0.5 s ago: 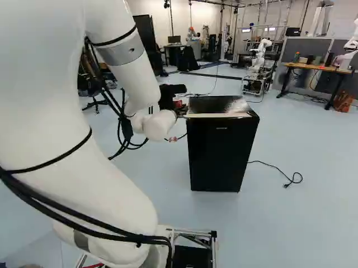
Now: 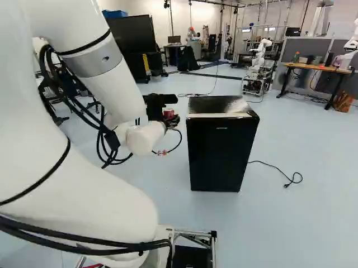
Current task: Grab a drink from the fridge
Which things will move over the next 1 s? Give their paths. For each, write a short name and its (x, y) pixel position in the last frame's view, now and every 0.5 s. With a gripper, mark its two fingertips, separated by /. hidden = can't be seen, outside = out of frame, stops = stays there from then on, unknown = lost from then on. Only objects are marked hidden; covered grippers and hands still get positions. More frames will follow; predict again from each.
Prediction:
red soda can: (169, 117) (165, 126) (164, 128)
gripper: (164, 116)/(177, 117) (159, 125)/(173, 125) (158, 127)/(171, 128)

